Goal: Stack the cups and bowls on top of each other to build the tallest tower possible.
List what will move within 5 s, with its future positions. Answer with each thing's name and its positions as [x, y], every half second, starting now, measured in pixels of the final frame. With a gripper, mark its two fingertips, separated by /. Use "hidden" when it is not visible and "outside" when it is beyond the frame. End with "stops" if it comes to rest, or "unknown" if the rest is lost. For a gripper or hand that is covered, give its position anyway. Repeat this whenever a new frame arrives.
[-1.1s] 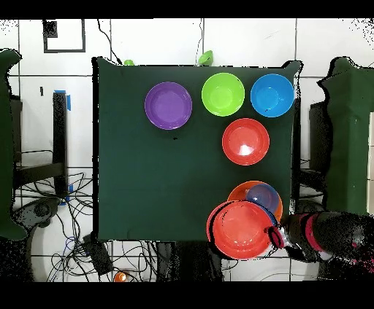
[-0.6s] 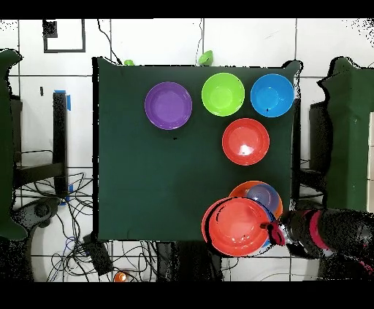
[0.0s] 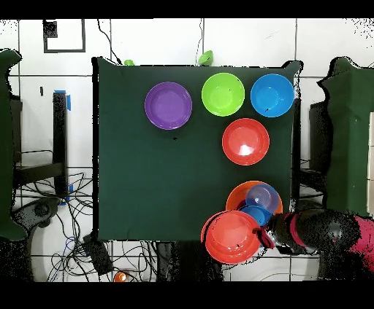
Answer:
red plastic bowl: [231, 237] [231, 236] [235, 236] [244, 234] [251, 233] [248, 234] [251, 238] stops
blue plastic bowl: [254, 227] [254, 227] [254, 227] [254, 228] [255, 228] hidden [252, 235] stops
gripper: [255, 230]/[255, 230] [253, 228]/[253, 228] [257, 227]/[257, 227] [269, 227]/[269, 227] [274, 225]/[274, 225] [274, 226]/[275, 225] [271, 229]/[279, 222] [271, 229]/[280, 222] [272, 229]/[280, 222] [275, 225]/[284, 217] [262, 209]/[272, 201]

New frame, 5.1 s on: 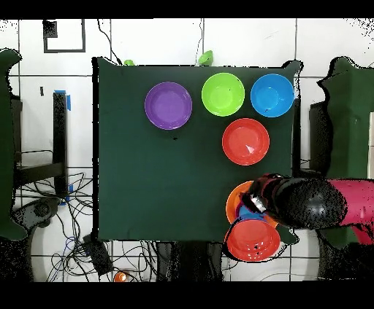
gripper: [248, 194]/[258, 185] [213, 169]/[224, 161] [199, 172]/[211, 166] [191, 174]/[202, 168] [178, 173]/[188, 168] [169, 165]/[180, 161] [170, 147]/[182, 145] [176, 130]/[189, 128] [174, 130]/[186, 128] [172, 135]/[183, 133] [172, 135]/[183, 133]

